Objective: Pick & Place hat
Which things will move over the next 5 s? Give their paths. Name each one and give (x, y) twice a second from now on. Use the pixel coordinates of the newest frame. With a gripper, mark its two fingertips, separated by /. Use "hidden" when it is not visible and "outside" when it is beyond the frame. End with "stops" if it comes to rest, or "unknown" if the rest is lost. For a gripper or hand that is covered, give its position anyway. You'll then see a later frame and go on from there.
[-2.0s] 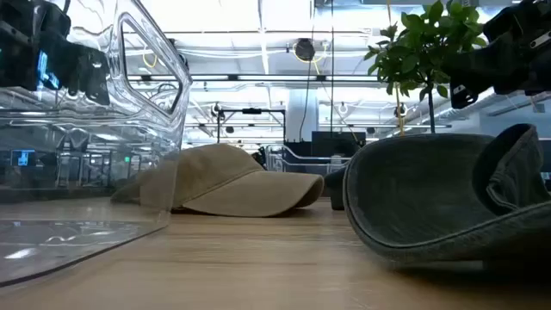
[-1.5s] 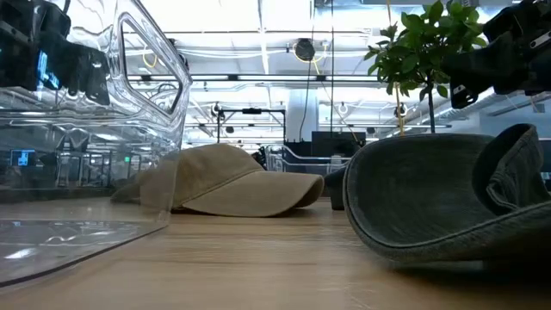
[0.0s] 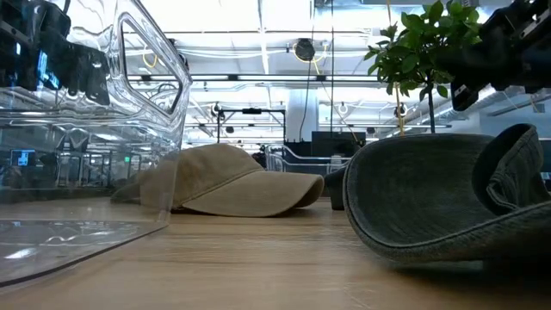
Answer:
robot's left gripper: (130, 63)/(126, 60) (130, 63)/(126, 61) (130, 63)/(126, 61) (130, 63)/(126, 60) (130, 63)/(126, 61) (130, 63)/(126, 60) (130, 63)/(126, 60) (131, 54)/(127, 51) (137, 50)/(136, 49) (146, 73)/(145, 72) (149, 77)/(148, 76)
robot's right gripper: (433, 80)/(433, 80) (405, 30)/(405, 30) (330, 52)/(331, 53) (373, 76)/(380, 77) (375, 76)/(385, 80) (382, 86)/(390, 94) (396, 138)/(406, 143) (399, 165)/(410, 168) (403, 170)/(406, 171) (402, 122)/(402, 123) (365, 67)/(365, 67)

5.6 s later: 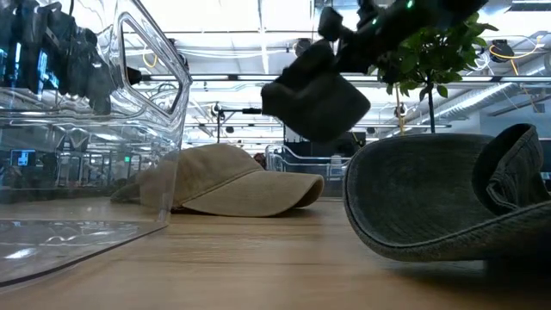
black baseball cap: (316, 96) (314, 134) (312, 150) (308, 167) stops
robot's left gripper: (149, 76)/(148, 76) (149, 77)/(149, 77) (149, 77)/(148, 76) (150, 79)/(148, 75) (151, 81)/(149, 76) (176, 46)/(176, 46) (221, 53)/(223, 51) (191, 94)/(207, 88) (170, 140)/(193, 135) (166, 164)/(187, 158) (175, 166)/(193, 159)
robot's right gripper: (331, 71)/(331, 71) (332, 112)/(332, 112) (331, 110)/(337, 114) (337, 70)/(347, 78) (349, 51)/(349, 51) (400, 97)/(400, 97) (427, 101)/(427, 101) (427, 101)/(427, 101) (411, 100)/(411, 100) (401, 98)/(401, 98) (400, 99)/(400, 99)

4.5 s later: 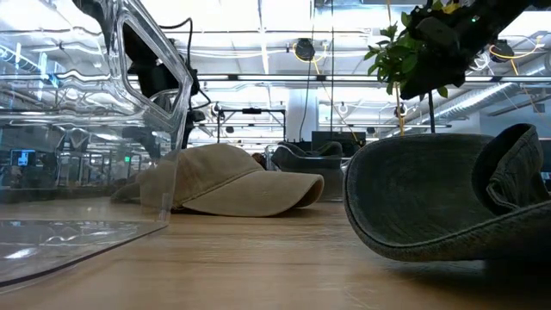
beige baseball cap: hidden hidden hidden (187, 105) (194, 40) (191, 20) (118, 66) (84, 92) (70, 108) (64, 105) (62, 99)
tan baseball cap: (228, 182) (234, 182) (240, 183) stops
robot's left gripper: (166, 164)/(187, 158) (175, 166)/(193, 159) (192, 148)/(192, 148) (192, 59)/(192, 58) outside outside outside (25, 24)/(29, 22) (9, 63)/(29, 56) (17, 54)/(56, 38) (61, 55)/(93, 42)
robot's right gripper: (401, 98)/(401, 98) (400, 99)/(400, 99) (400, 99)/(400, 99) (400, 99)/(400, 99) (404, 118)/(404, 118) (398, 117)/(398, 117) (392, 111)/(392, 111) (388, 107)/(388, 107) (388, 107)/(388, 107) (388, 107)/(388, 107) (385, 102)/(385, 102)

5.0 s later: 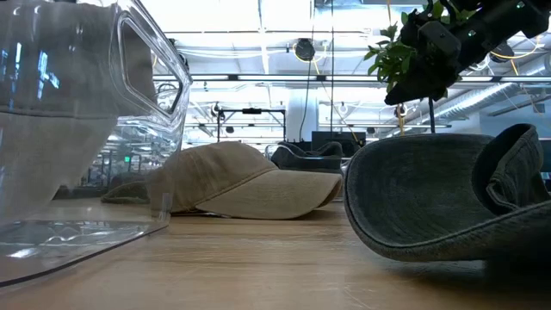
washed charcoal denim cap: (456, 196) (456, 196) (456, 196) (456, 196) (456, 196) (456, 196) (456, 196) (456, 196) (456, 196) (454, 196) (468, 195)
robot's left gripper: (61, 55)/(93, 42) (141, 69)/(156, 61) (232, 26)/(232, 25) (216, 62)/(216, 61) (167, 68)/(166, 68) (162, 53)/(162, 53) (168, 57)/(168, 57) (170, 58)/(170, 58) stops
robot's right gripper: (385, 102)/(385, 102) (385, 102)/(385, 102) (385, 102)/(385, 102) (387, 91)/(387, 91) (366, 66)/(366, 66) outside outside outside outside outside outside

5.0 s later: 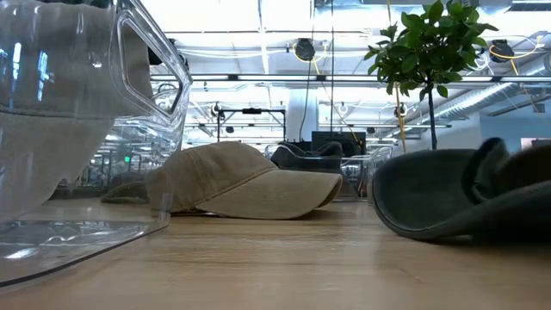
beige baseball cap: (62, 99) (62, 99) (62, 99) (62, 99) (62, 99) (60, 98) (56, 95) (55, 102) (55, 125) stops
khaki brown baseball cap: (532, 172) (424, 99) (316, 25) hidden hidden (119, 20) (96, 34) (83, 50) (90, 60) stops
washed charcoal denim cap: (468, 195) (463, 196) (458, 197) stops
robot's left gripper: (172, 60)/(172, 59) (173, 61)/(173, 60) (174, 62)/(174, 62) (160, 34)/(160, 34) (148, 12)/(148, 11) (147, 15)/(147, 15) (147, 16)/(146, 15) (145, 18)/(145, 17) (144, 18)/(144, 16) (152, 32)/(152, 32) (205, 62)/(205, 61)
robot's right gripper: outside outside (383, 13)/(382, 14) outside outside (165, 30)/(166, 28) (150, 26)/(150, 22) outside outside (406, 35)/(405, 36) (412, 67)/(412, 67)

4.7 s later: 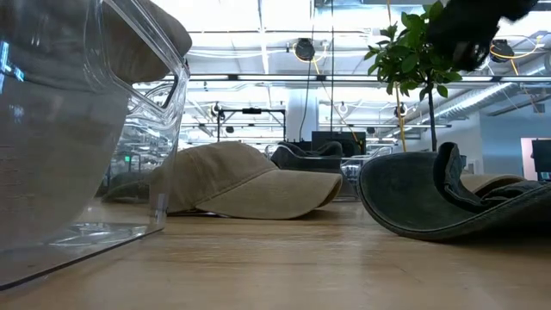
dark gray baseball cap: (139, 188) (139, 188) (139, 188) (139, 188) (139, 188) (139, 188) (138, 188) (137, 185) (148, 164) (205, 107) (247, 112)
robot's left gripper: (170, 43)/(170, 43) (203, 81)/(206, 79) (192, 104)/(199, 100) (181, 114)/(193, 108) (158, 121)/(178, 116) (136, 157)/(160, 157) (122, 181)/(147, 183) (125, 193)/(138, 196) (146, 162)/(148, 161) (188, 79)/(188, 79) (239, 61)/(240, 60)
robot's right gripper: (421, 44)/(421, 45) (399, 77)/(399, 77) (378, 114)/(378, 114) (367, 112)/(367, 112) (364, 106)/(364, 106) stops

